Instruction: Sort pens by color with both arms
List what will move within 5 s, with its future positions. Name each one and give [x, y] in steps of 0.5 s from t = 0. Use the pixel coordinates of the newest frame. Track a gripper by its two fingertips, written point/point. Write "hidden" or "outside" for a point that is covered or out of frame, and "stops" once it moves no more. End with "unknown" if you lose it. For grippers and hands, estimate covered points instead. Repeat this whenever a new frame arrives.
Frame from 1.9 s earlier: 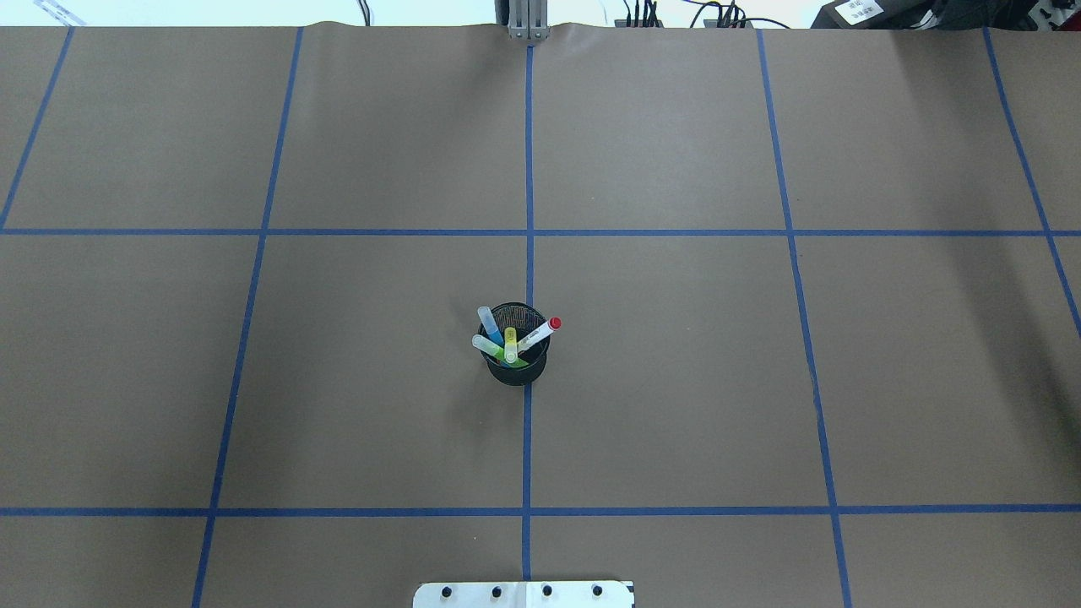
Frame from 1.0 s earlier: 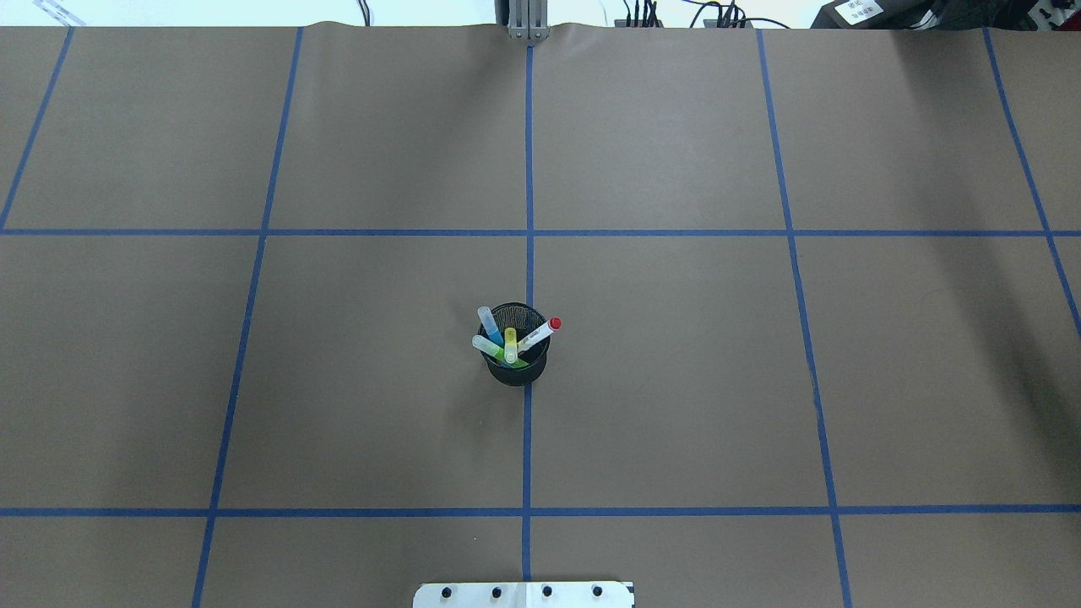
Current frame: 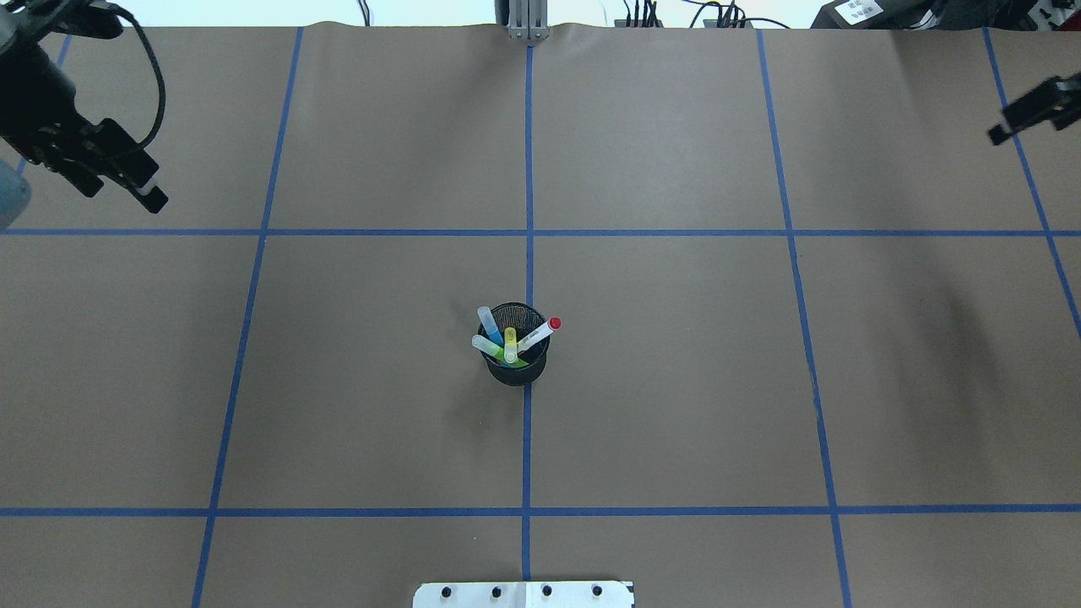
robot's left gripper: [92, 194]/[151, 210] [44, 197]/[103, 215] [2, 202]/[59, 222] outside/[6, 234] outside outside outside outside outside outside outside
robot's right gripper: [952, 138]/[1010, 127] [754, 156]/[818, 162] [658, 156]/[727, 177] [589, 165]/[659, 200] [547, 184]/[615, 226] [517, 195]/[581, 239] [462, 204]/[522, 242] [455, 258]/[522, 280] [448, 274]/[513, 290] [463, 273]/[525, 288] [463, 281]/[521, 298]

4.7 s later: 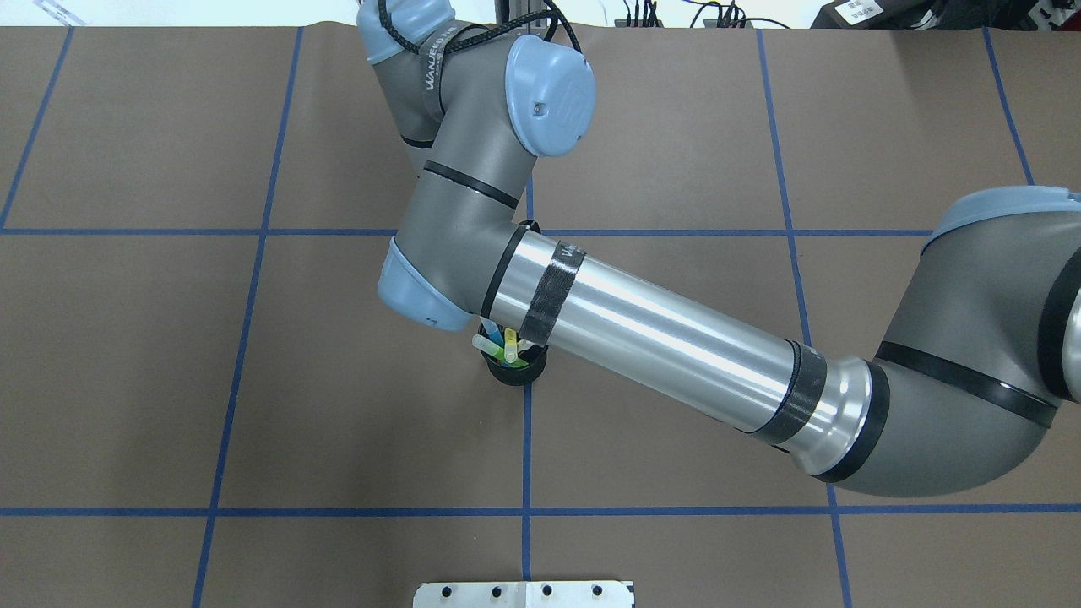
robot's right gripper: [466, 277]/[525, 293] [460, 280]/[515, 299] [460, 278]/[511, 299] [458, 298]/[507, 320] [466, 305]/[505, 323] [477, 307]/[508, 322] [475, 315]/[505, 330] stops

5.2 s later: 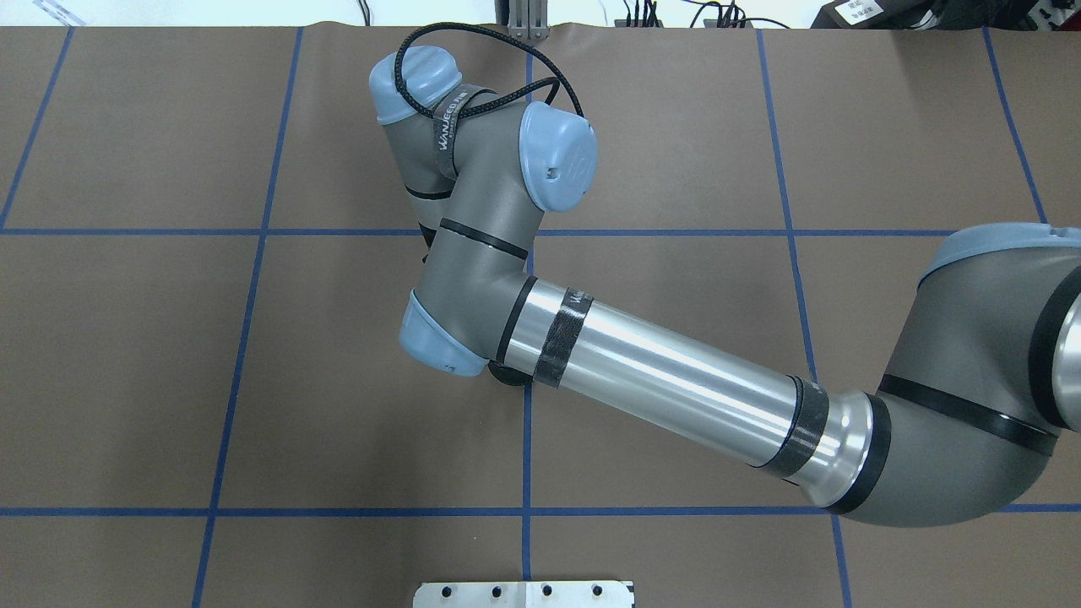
robot's right gripper: [479, 321]/[499, 331] [485, 324]/[500, 331] [490, 327]/[502, 332] [491, 327]/[501, 332] [494, 324]/[504, 330] [493, 287]/[504, 293] [502, 225]/[514, 232] [540, 186]/[553, 191] [589, 153]/[603, 156] [620, 134]/[633, 136] [614, 138]/[626, 140]

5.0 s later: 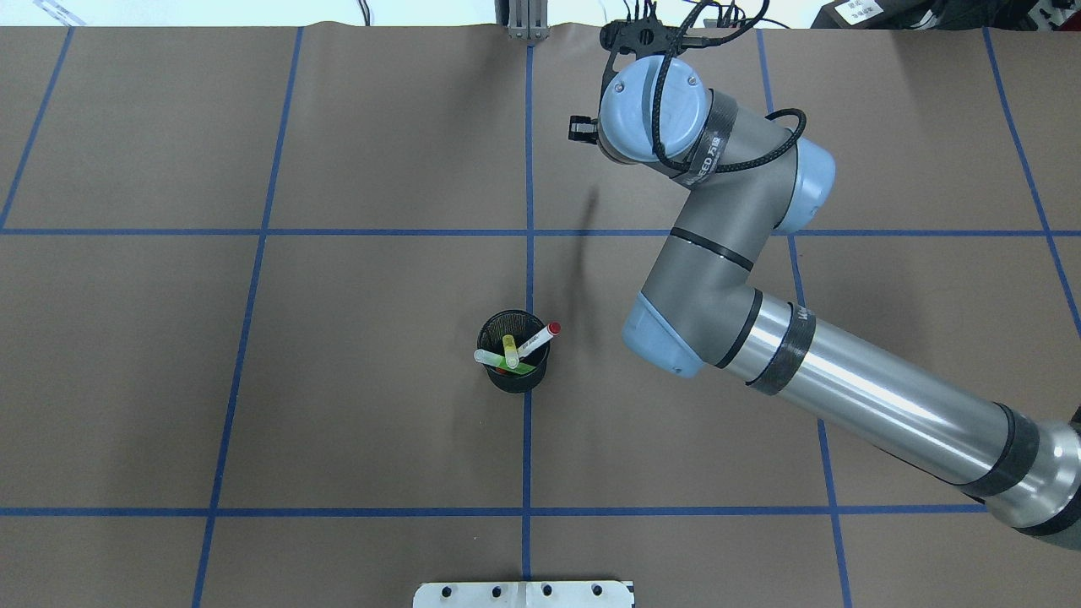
blue pen: hidden hidden hidden [581, 232] [551, 232] stops
robot's left gripper: outside outside outside outside outside/[24, 186] [45, 149]/[116, 146] [193, 165]/[263, 154] [320, 202]/[391, 189] [419, 247]/[490, 239] [479, 248]/[552, 246] [498, 260]/[572, 272]
robot's right gripper: [613, 139]/[625, 140] [607, 169]/[618, 169] [603, 174]/[618, 175] [592, 179]/[619, 180] [591, 188]/[632, 191] [648, 163]/[690, 169] [716, 127]/[761, 136] [752, 109]/[804, 123] [780, 92]/[842, 110] [795, 93]/[857, 110] [792, 93]/[854, 110]

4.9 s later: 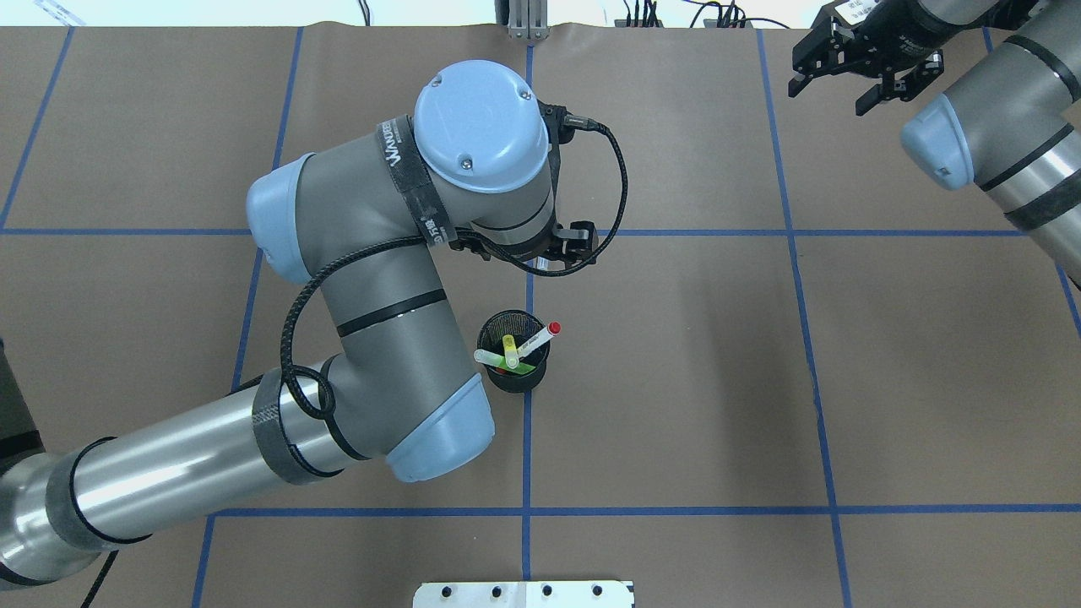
robot's left gripper: [493, 252]/[567, 261] [519, 287]/[593, 304] [526, 289]/[594, 310] [521, 289]/[586, 311] [524, 295]/[581, 315] [524, 303]/[573, 322] [525, 316]/[568, 335] [528, 322]/[563, 338] [534, 326]/[554, 334] [540, 325]/[552, 331] [549, 306]/[562, 312]

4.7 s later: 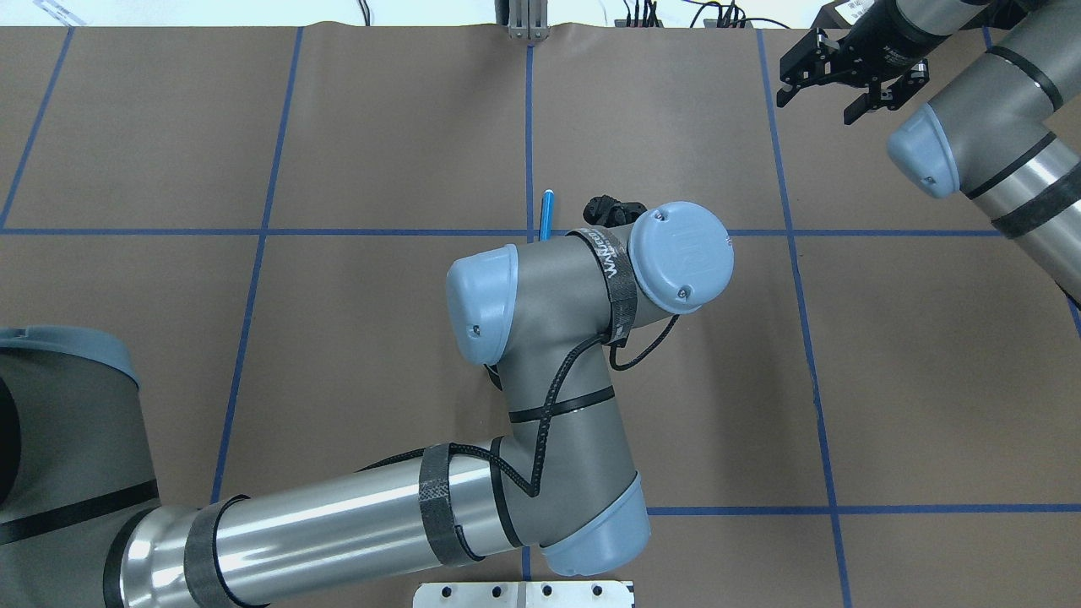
white marker with red cap: hidden hidden hidden hidden [490, 174] [504, 203] [512, 231] [513, 237] [527, 238] stops
robot's left gripper: [545, 320]/[557, 326] [548, 284]/[561, 291] [534, 208]/[549, 213] [508, 140]/[522, 143] [484, 137]/[497, 139] [496, 168]/[508, 169] [506, 195]/[519, 196] [508, 204]/[521, 205] [503, 198]/[527, 200] [439, 169]/[467, 172] [338, 155]/[367, 161]
robot's right gripper: [780, 103]/[842, 119] [779, 102]/[841, 118] [778, 102]/[840, 119] [777, 103]/[839, 119] [776, 105]/[838, 120] [774, 108]/[837, 123] [773, 108]/[836, 122] [772, 107]/[835, 121] [764, 107]/[827, 122] [697, 116]/[760, 137] [628, 138]/[691, 170]

